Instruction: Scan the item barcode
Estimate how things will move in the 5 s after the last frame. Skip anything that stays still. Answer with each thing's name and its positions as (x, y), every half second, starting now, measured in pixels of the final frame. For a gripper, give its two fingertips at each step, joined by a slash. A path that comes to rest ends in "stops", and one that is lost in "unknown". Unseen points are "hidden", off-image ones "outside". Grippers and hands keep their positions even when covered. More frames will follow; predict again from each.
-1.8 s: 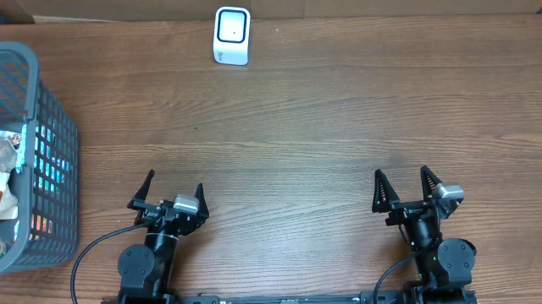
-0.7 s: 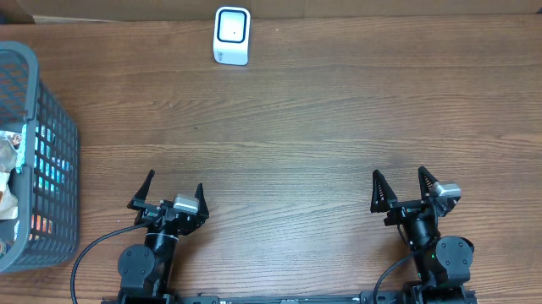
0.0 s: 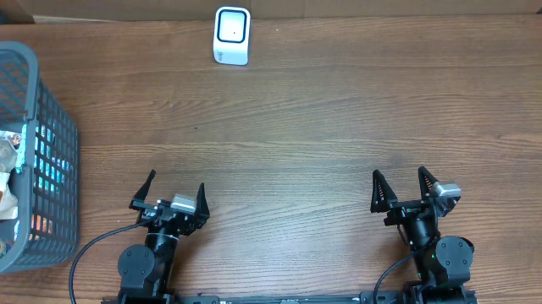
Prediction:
robot's left gripper: (154, 172)/(199, 184) (151, 169)/(196, 173) (148, 132)/(196, 137) (164, 63)/(211, 61) (85, 89)/(125, 68) outside outside outside outside outside outside

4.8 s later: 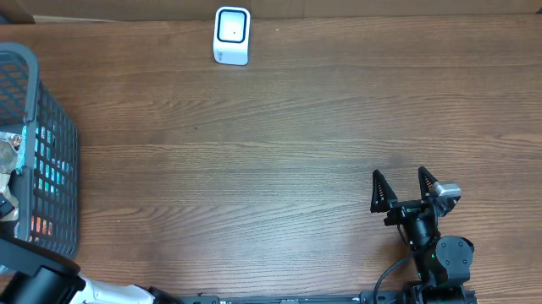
green-lidded jar: hidden hidden hidden hidden hidden hidden (217, 95) (265, 141) (285, 140) stops
orange tissue pack: (39, 225) (39, 226) (39, 227) (39, 229) (53, 222) (51, 224) (51, 224) (51, 224) (51, 224) (51, 224) hidden
robot's left gripper: outside/(0, 213) outside outside outside outside outside/(3, 46) (190, 87)/(219, 91) (255, 126)/(277, 132) (265, 126)/(302, 137) (247, 81)/(291, 91) outside/(48, 51)

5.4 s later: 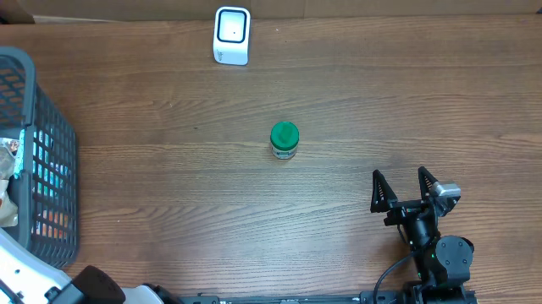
teal tissue pack: (49, 178) (49, 178) (49, 178) (49, 178) (49, 178) (101, 148) (153, 117) (210, 114) (250, 139) stops
robot's left gripper: outside outside/(7, 153) (5, 194)/(34, 167) (30, 198)/(54, 176) (49, 181)/(49, 180) (1, 153)/(2, 153) (38, 89)/(39, 89) (225, 123)/(226, 123) (239, 141)/(244, 137) (230, 142)/(255, 128) (98, 105)/(138, 77)

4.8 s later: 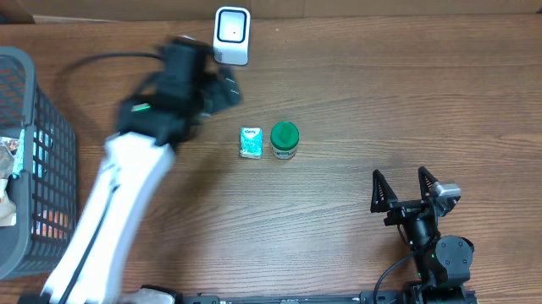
orange tissue pack: (51, 224) (51, 224) (51, 224) (51, 224) (51, 224) hidden hidden hidden (196, 123) (235, 146) (236, 148)
robot's left gripper: (181, 98)/(223, 80) outside/(11, 132) outside (21, 232)/(32, 198) (49, 241)/(58, 214) (53, 231)/(53, 229) outside (66, 106)/(67, 104) (199, 131)/(201, 130) (239, 148)/(240, 148) (239, 149)/(240, 148)

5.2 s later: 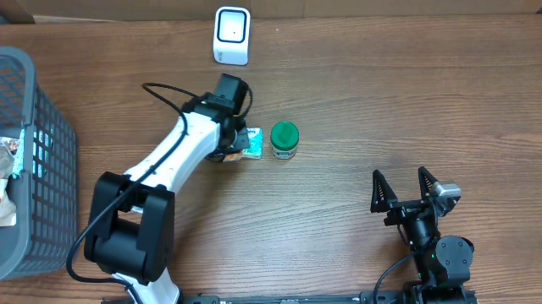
beige plastic pouch: (4, 182) (4, 182) (4, 182) (4, 182) (4, 182) (4, 182) (4, 182) (1, 173) (0, 156) hidden (151, 91)
robot's left gripper: (227, 144)/(229, 144) (207, 141)/(237, 136) (189, 128)/(225, 121) outside/(34, 92) outside outside outside outside outside (15, 100)/(19, 95) (139, 130)/(145, 128)

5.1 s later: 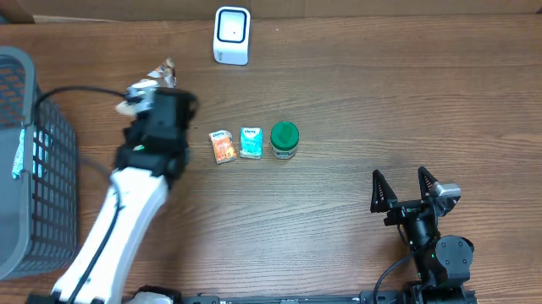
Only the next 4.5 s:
beige plastic pouch: (151, 91) (174, 132) (180, 117) (188, 125) stops
light teal flat packet: (30, 154) (30, 154) (30, 154) (30, 154) (30, 154) (30, 154) (30, 154) (30, 154) (85, 132) (141, 110)
robot's left gripper: (145, 127)/(150, 125) (161, 138)/(166, 139) (174, 132)/(212, 134) (65, 83)/(121, 59) outside outside/(7, 156) (16, 167)/(47, 150) (36, 157)/(36, 157) outside (144, 123)/(144, 123)

